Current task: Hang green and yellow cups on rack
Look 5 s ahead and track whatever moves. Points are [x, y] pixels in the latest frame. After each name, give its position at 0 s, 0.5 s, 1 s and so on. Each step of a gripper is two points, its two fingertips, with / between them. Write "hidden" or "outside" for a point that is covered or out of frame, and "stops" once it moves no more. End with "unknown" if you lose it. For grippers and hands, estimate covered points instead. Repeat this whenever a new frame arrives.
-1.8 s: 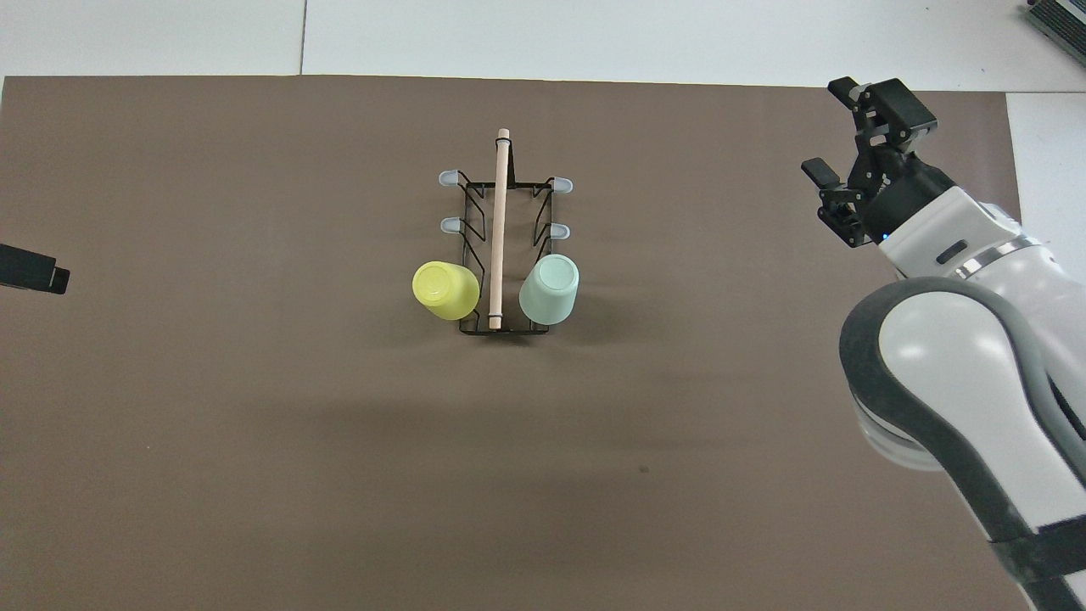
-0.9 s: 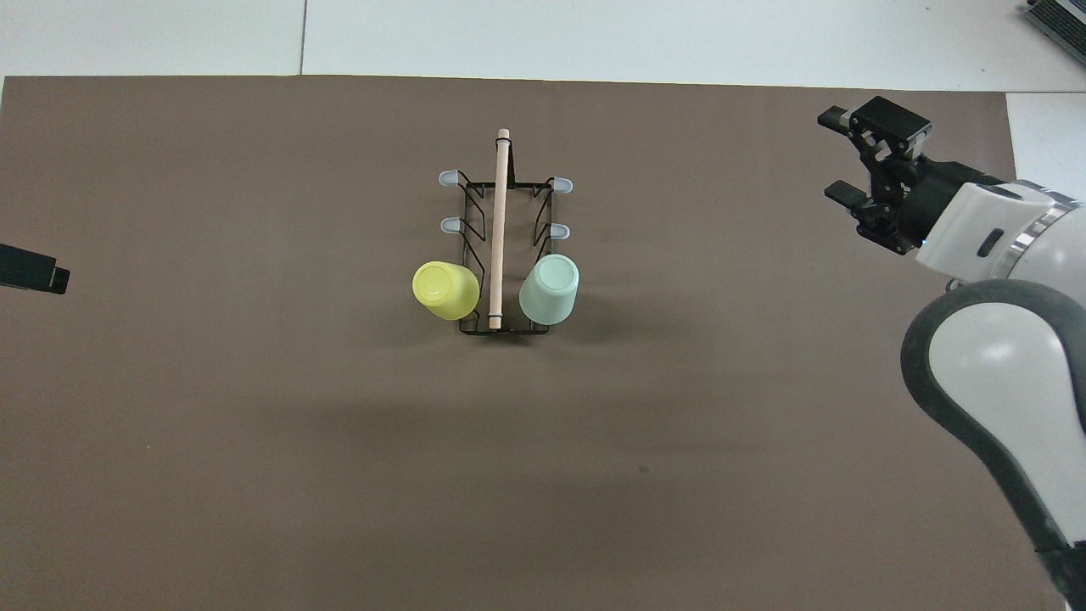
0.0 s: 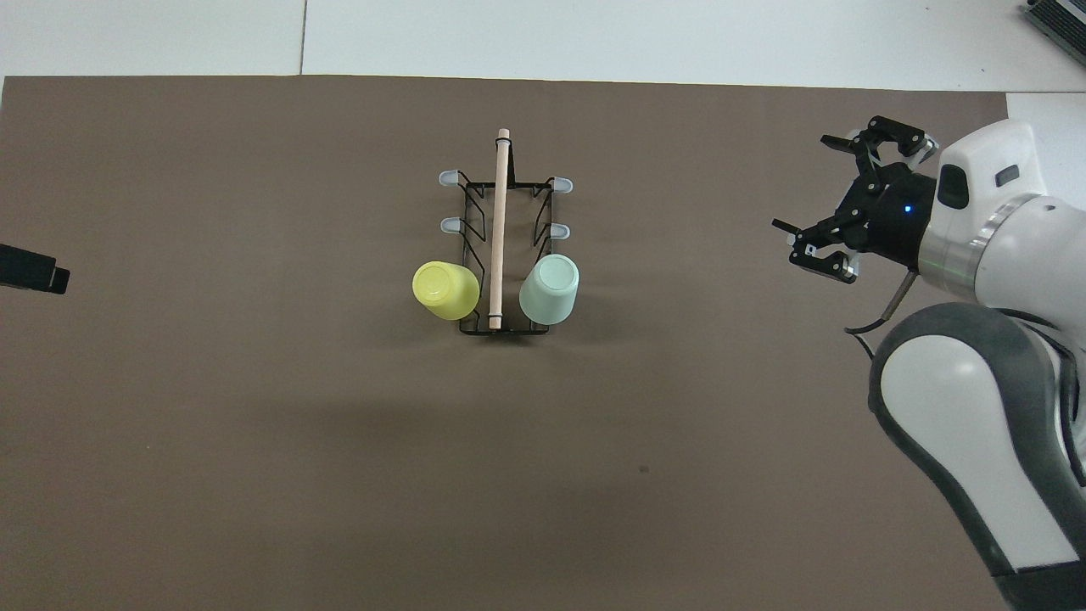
robot's right gripper: [827, 145]/[782, 221] [856, 196]/[793, 236] [907, 239]/[840, 258] [964, 274]/[893, 294] [1025, 291]/[942, 301] outside/[1017, 317] outside/[1040, 307] outside/[1035, 302] outside/[1039, 303] outside/[1057, 297] outside/[1056, 307]

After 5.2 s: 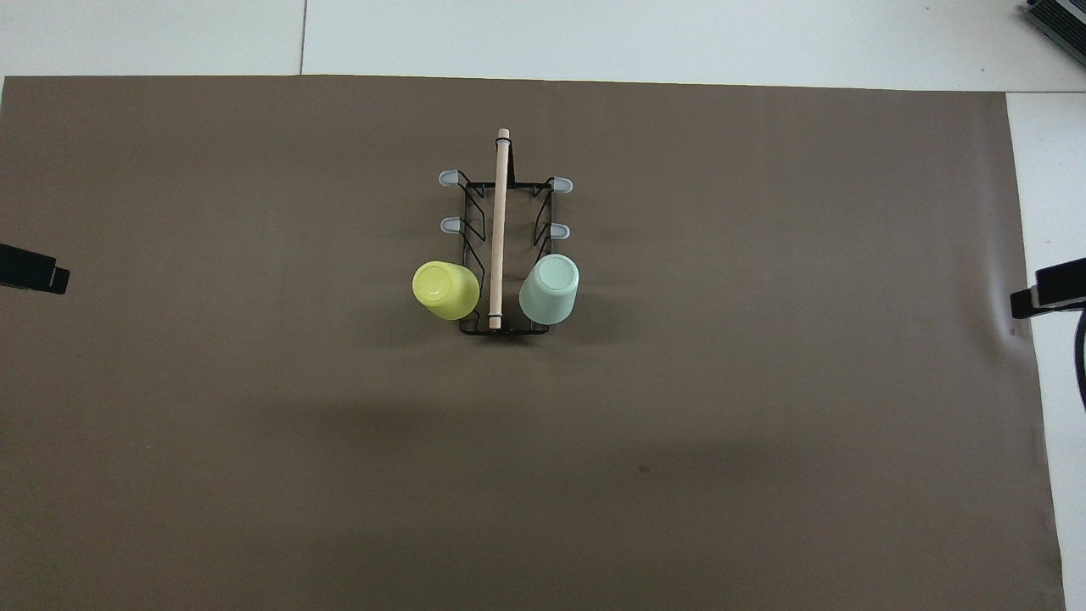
robot's right gripper: outside/[1022, 307] outside/[1015, 307] outside/[1019, 310] outside/[1007, 323] [1073, 332]/[984, 323] [1072, 329]/[982, 321] [1060, 323]/[967, 320] [1044, 318]/[949, 322] [1053, 318]/[958, 321] stops

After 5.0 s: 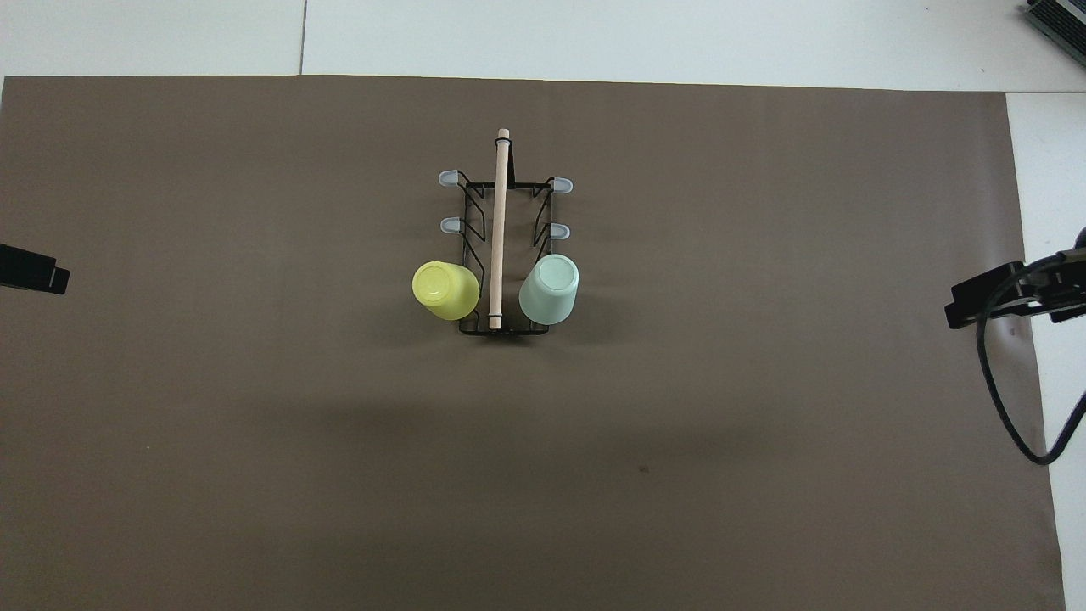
robot's right gripper: [1054, 312]/[958, 317] [1057, 312]/[961, 316] [1003, 312]/[909, 326] [990, 312]/[896, 329] [975, 313]/[881, 332] [979, 311]/[884, 330] [1015, 312]/[919, 325] [1022, 313]/[925, 325] [1027, 313]/[930, 324] [1036, 297]/[938, 301] [1026, 263]/[933, 256]

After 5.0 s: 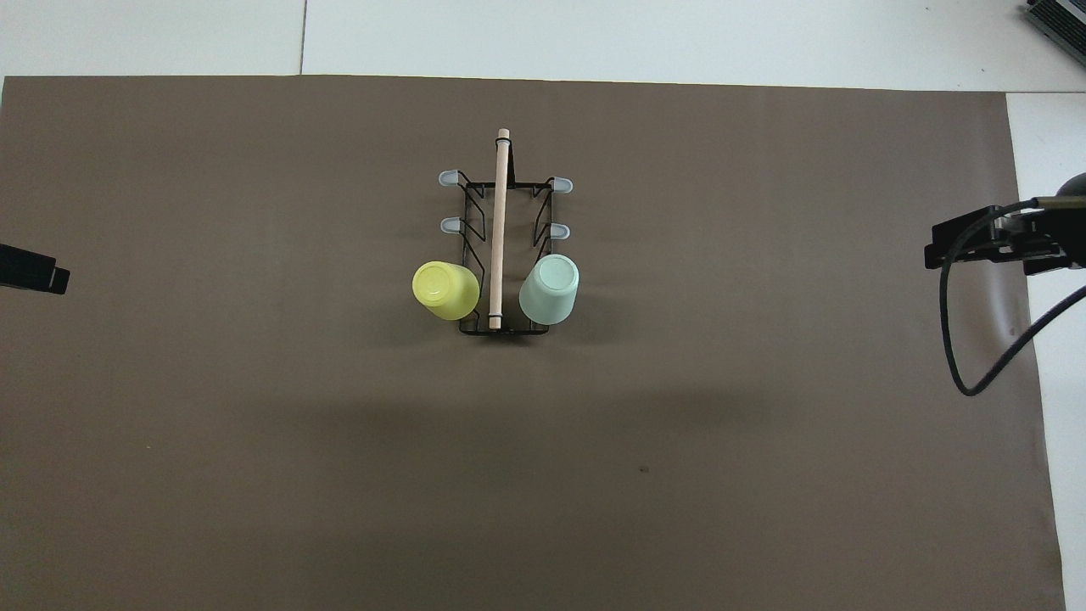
robot's right gripper: [1028, 264]/[935, 257] [1001, 234]/[914, 227] [1005, 235]/[917, 230] [1005, 241]/[917, 236] [1013, 253]/[924, 250] [1031, 275]/[938, 272] [1080, 284]/[980, 280] outside/[988, 282] outside/[988, 292] [1083, 297]/[981, 293] [1070, 296]/[969, 295]

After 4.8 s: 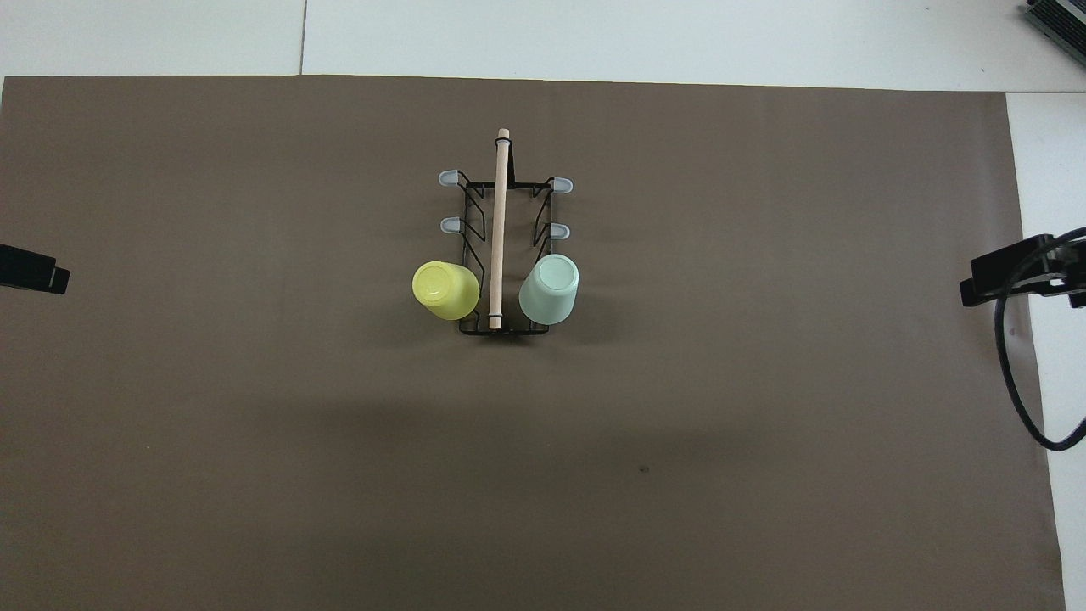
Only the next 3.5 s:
robot's right gripper: [1074, 296]/[973, 294] [1074, 296]/[972, 294] [1074, 296]/[972, 294] [1067, 275]/[967, 273] [1012, 255]/[923, 251] [1000, 261]/[915, 256] [1006, 280]/[919, 276] [1015, 280]/[927, 276]

